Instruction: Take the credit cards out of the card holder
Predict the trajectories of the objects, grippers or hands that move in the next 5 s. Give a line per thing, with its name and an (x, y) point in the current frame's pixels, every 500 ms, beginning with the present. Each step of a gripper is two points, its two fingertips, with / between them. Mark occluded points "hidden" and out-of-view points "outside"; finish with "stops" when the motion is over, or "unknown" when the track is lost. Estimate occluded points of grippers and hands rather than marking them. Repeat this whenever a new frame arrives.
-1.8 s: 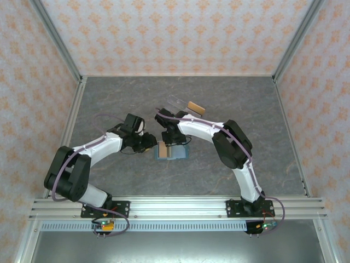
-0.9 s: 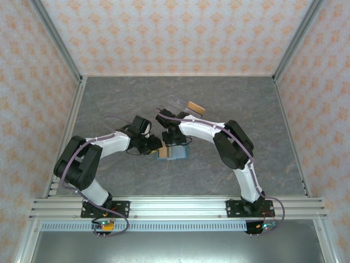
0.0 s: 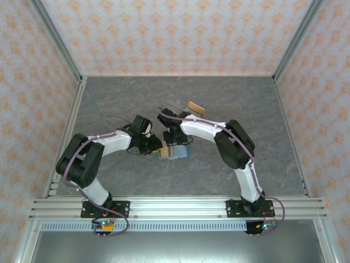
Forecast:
orange credit card: (165, 149) (165, 149) (165, 149) (166, 149) (169, 145) (174, 141) (180, 147) stops
robot's left gripper: (159, 149)/(162, 148) (159, 148)/(162, 147) (160, 149)/(163, 147) (161, 148)/(163, 147) (165, 145)/(168, 143) (173, 145)/(179, 141) (176, 145)/(184, 140) (170, 143)/(175, 140) (171, 145)/(175, 142) stops
robot's right gripper: (171, 144)/(175, 144) (171, 144)/(174, 144) (171, 144)/(174, 144) (171, 144)/(174, 144) (172, 136)/(179, 137) (182, 130)/(189, 131) (188, 126)/(195, 127) (183, 135)/(187, 135) (182, 142)/(187, 142) stops

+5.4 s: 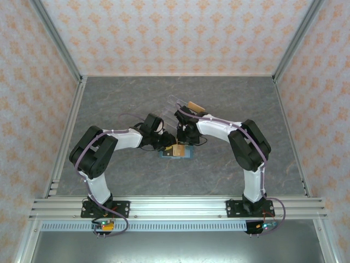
orange credit card: (179, 147) (178, 147) (171, 140) (164, 132) (166, 124) (167, 120) (177, 115) (195, 105) (196, 107) stops
robot's left gripper: (173, 146)/(176, 144) (173, 145)/(173, 145) (162, 138)/(162, 138) (160, 129)/(160, 129) (161, 120)/(161, 120) (160, 118)/(160, 118) (143, 130)/(153, 122) (127, 136)/(144, 127) (128, 138)/(145, 129) stops
robot's right gripper: (182, 144)/(185, 144) (182, 143)/(185, 144) (176, 138)/(184, 139) (172, 126)/(180, 130) (167, 116)/(172, 121) (169, 118)/(170, 119) (180, 112)/(180, 112) (195, 101)/(195, 101) (192, 101)/(192, 101) (194, 105)/(194, 105) (193, 103)/(198, 98)

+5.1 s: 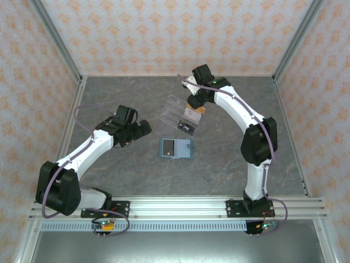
robot's left gripper: (130, 139)/(147, 130) (132, 139)/(149, 130) (146, 141)/(160, 136) (158, 144)/(164, 142) (161, 146)/(163, 145) (161, 147)/(162, 146) (161, 147)/(162, 146) (162, 147)/(162, 146) (160, 147)/(164, 146) (161, 142)/(165, 141) (165, 145)/(165, 145)
robot's right gripper: (193, 103)/(199, 97) (190, 110)/(199, 109) (172, 131)/(181, 133) (173, 137)/(178, 139) (173, 140)/(177, 142) (174, 144)/(176, 145) (173, 145)/(175, 145) (173, 145)/(174, 145) (176, 143)/(176, 143) stops

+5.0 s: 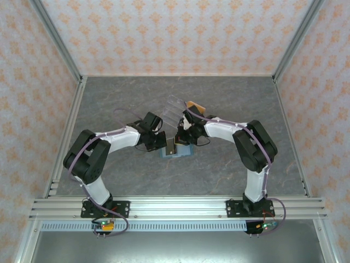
black credit card: (171, 146) (176, 145) (179, 140) (175, 134) (173, 128) (173, 125) (172, 122) (179, 119) (184, 118) (186, 123) (186, 125)
robot's left gripper: (165, 145)/(165, 145) (164, 146)/(164, 146) (157, 142)/(169, 137) (163, 139)/(173, 130) (172, 129)/(174, 127) (172, 124)/(172, 124) (170, 121)/(170, 121) (152, 135)/(163, 124) (138, 141)/(152, 130) stops
robot's right gripper: (176, 143)/(176, 143) (181, 141)/(181, 141) (183, 136)/(183, 136) (179, 130)/(179, 130) (178, 125)/(178, 125) (176, 122)/(179, 125) (174, 124)/(174, 124) (185, 117)/(185, 117) (186, 120)/(186, 120) (188, 122)/(188, 122) (189, 122)/(189, 122)

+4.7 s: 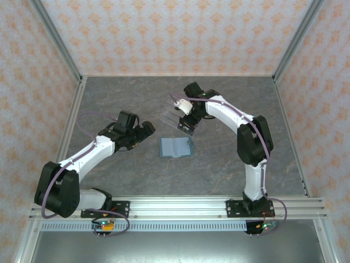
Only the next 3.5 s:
robot's left gripper: (137, 141)/(152, 130) (137, 141)/(152, 130) (136, 141)/(150, 130) (128, 139)/(144, 129) (93, 126)/(113, 116) (82, 137)/(101, 127) (95, 129)/(114, 124) (103, 125)/(122, 122)
robot's right gripper: (188, 123)/(188, 123) (189, 123)/(189, 123) (187, 125)/(189, 122) (191, 112)/(203, 106) (230, 99)/(252, 104) (250, 121)/(268, 130) (243, 120)/(261, 127) (239, 120)/(257, 125)

